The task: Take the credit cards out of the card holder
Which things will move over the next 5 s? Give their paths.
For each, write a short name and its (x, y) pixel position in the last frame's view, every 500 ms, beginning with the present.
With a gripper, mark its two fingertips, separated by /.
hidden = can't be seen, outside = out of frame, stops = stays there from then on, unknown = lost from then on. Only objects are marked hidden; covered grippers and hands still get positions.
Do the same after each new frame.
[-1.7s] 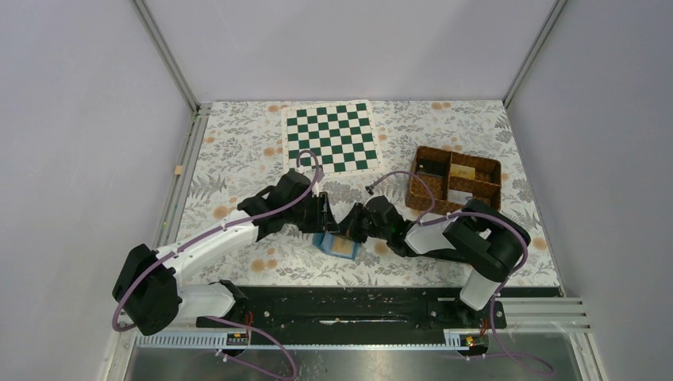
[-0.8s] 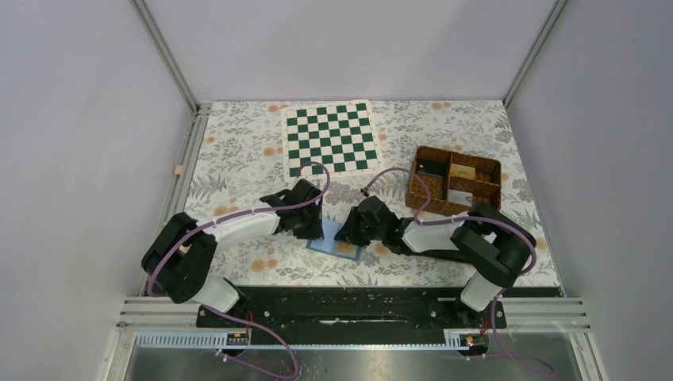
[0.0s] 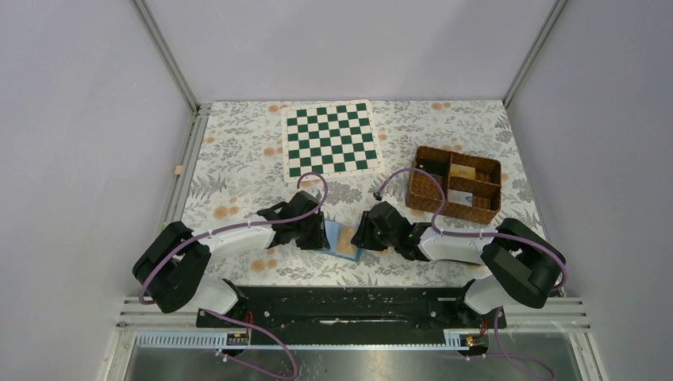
robot's left gripper: (323, 247)/(328, 247) (331, 239)/(337, 239) (330, 246)/(336, 245) (336, 254)/(341, 253) (336, 256)/(342, 255) (343, 242)/(348, 241) (331, 239)/(336, 239) (332, 241)/(337, 241) stops
robot's right gripper: (353, 241)/(360, 242) (354, 241)/(361, 241) (358, 238)/(363, 239) (359, 238)/(363, 238) (356, 237)/(360, 237) (356, 237)/(360, 238) (355, 236)/(361, 237) (353, 236)/(358, 237) (348, 234)/(354, 236) (346, 232)/(351, 234) (343, 232)/(345, 233)

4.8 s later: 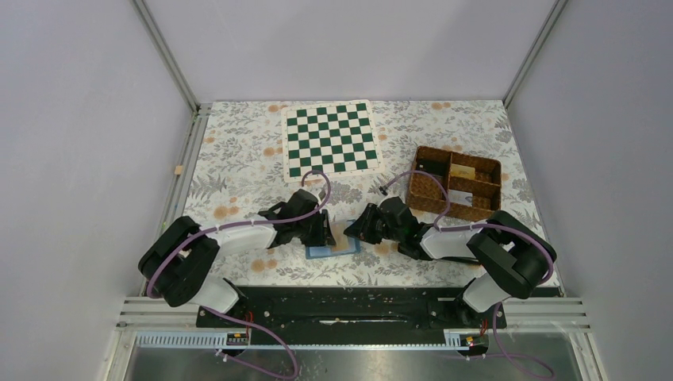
robot's left gripper: (330, 244)/(335, 243) (325, 240)/(330, 240) (318, 243)/(323, 243) (316, 243)/(321, 242) (317, 243)/(322, 242) (320, 243)/(324, 243) (321, 243)/(324, 243) (321, 244)/(324, 243) (321, 244)/(324, 243) (320, 244)/(323, 244) (315, 239)/(320, 238)
robot's right gripper: (345, 231)/(347, 233) (341, 234)/(342, 235) (338, 234)/(340, 235) (331, 232)/(334, 233) (341, 234)/(348, 236) (340, 236)/(346, 237) (338, 237)/(343, 238) (336, 235)/(337, 235) (330, 234)/(333, 235) (326, 237)/(330, 239) (322, 239)/(327, 241)

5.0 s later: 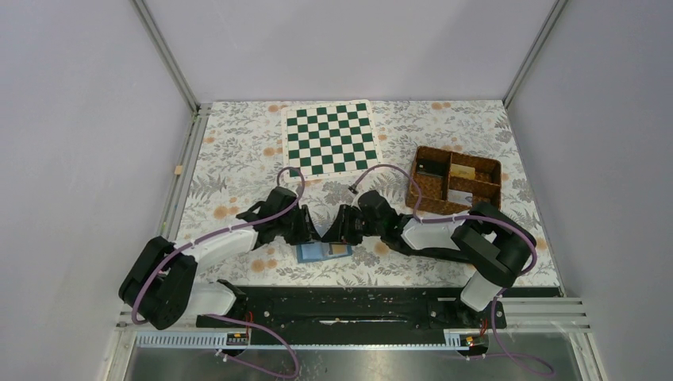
gold credit card: (336, 242) (331, 242) (321, 243) (320, 243) (320, 242) (320, 242) (324, 241) (330, 238) (336, 236) (344, 229) (344, 214)
robot's left gripper: (315, 239)/(320, 238) (306, 232)/(312, 230) (302, 231)/(309, 228) (306, 243)/(310, 242) (308, 241)/(311, 240) (308, 241)/(311, 239) (308, 241)/(311, 240) (308, 241)/(311, 240) (306, 242)/(310, 240) (310, 232)/(318, 229) (316, 217)/(328, 211)
robot's right gripper: (322, 240)/(327, 241) (315, 240)/(319, 241) (316, 243)/(321, 243) (319, 245)/(325, 245) (319, 242)/(326, 243) (320, 242)/(327, 243) (320, 242)/(325, 243) (326, 242)/(326, 242) (340, 236)/(340, 236) (351, 231)/(351, 231) (348, 216)/(348, 216)

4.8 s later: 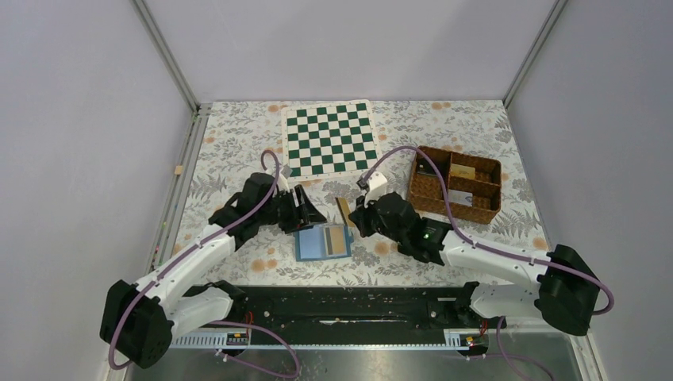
gold credit card: (346, 213) (339, 218) (336, 218) (333, 218) (332, 219) (334, 223) (335, 225) (342, 215) (420, 156) (454, 156) (474, 159)
robot's left gripper: (314, 224)/(325, 219) (318, 214)/(330, 208) (324, 217)/(326, 216) (329, 216)/(329, 215) (325, 216)/(325, 216) (327, 219)/(327, 219) (328, 221)/(328, 221) (327, 217)/(331, 225) (308, 206)/(327, 217) (300, 211)/(323, 218) (302, 215)/(325, 221)
robot's right gripper: (350, 215)/(350, 215) (345, 221)/(345, 221) (338, 224)/(338, 224) (338, 239)/(349, 223) (358, 238)/(373, 224) (352, 242)/(359, 235) (346, 230)/(351, 225) (353, 218)/(353, 218) (429, 156)/(429, 156) (475, 157)/(475, 157) (481, 158)/(481, 158)

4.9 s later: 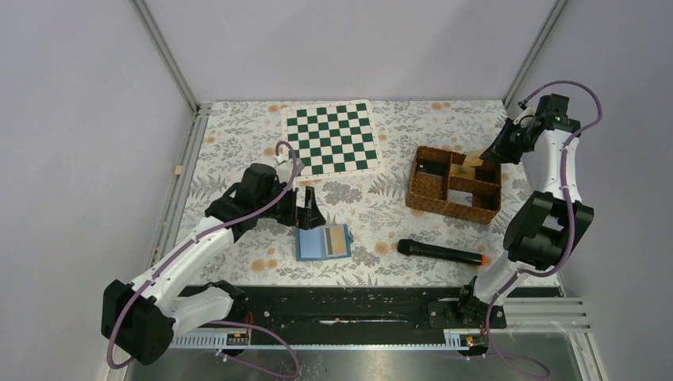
gold credit card: (474, 159) (470, 158) (466, 158) (465, 158) (464, 160) (462, 161) stops
robot's right gripper: (481, 157)/(481, 157) (480, 158)/(480, 158) (473, 158)/(473, 158) (473, 158)/(473, 158) (471, 159)/(471, 159) (470, 160)/(470, 160) (469, 160)/(469, 160) (467, 160)/(467, 160) (465, 160)/(467, 160) (467, 158)/(471, 161) (469, 157)/(472, 159)

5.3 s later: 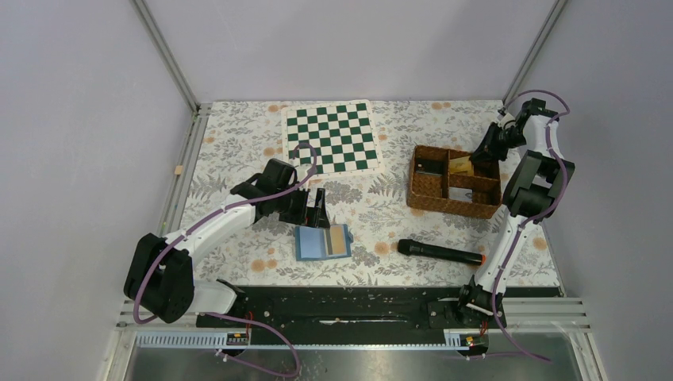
robot's left gripper: (306, 222)/(329, 226) (306, 222)/(329, 226) (298, 216)/(324, 219) (312, 226)/(327, 224) (311, 249)/(319, 247) (312, 247)/(320, 245) (310, 249)/(319, 247) (310, 250)/(319, 247) (311, 250)/(319, 248) (309, 250)/(318, 248) (305, 250)/(314, 248)
robot's right gripper: (470, 159)/(471, 160) (470, 160)/(474, 162) (478, 142)/(483, 145) (406, 189)/(410, 190) (340, 241)/(344, 241) (330, 235)/(339, 235) (335, 238)/(345, 237) (331, 241)/(339, 241) (318, 240)/(324, 240) stops

